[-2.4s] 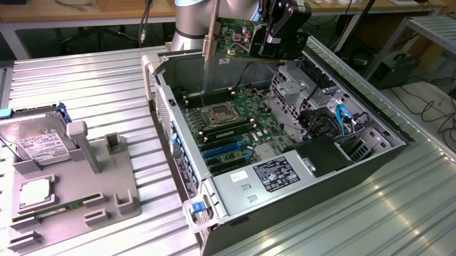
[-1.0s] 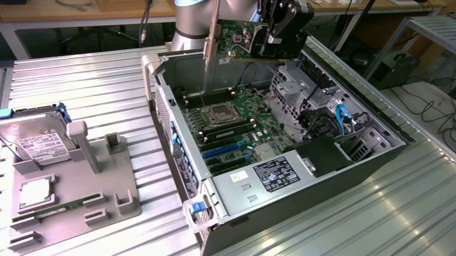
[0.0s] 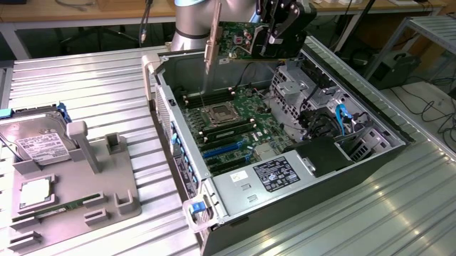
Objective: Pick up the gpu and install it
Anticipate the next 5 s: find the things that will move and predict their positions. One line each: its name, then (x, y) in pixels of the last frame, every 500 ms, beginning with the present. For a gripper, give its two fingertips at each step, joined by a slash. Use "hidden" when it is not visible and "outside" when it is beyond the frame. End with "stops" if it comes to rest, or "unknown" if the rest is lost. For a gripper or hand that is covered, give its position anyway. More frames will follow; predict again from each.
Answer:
green graphics card with fan: (258, 40) (258, 41) (259, 42) (258, 48) (258, 54) (257, 59) (256, 62) (255, 66) (254, 68) stops
gripper: (263, 48)/(267, 54) (264, 48)/(268, 54) (265, 49)/(270, 55) (266, 49)/(271, 55) (265, 49)/(271, 56) (261, 65)/(266, 71) (259, 70)/(265, 76) stops

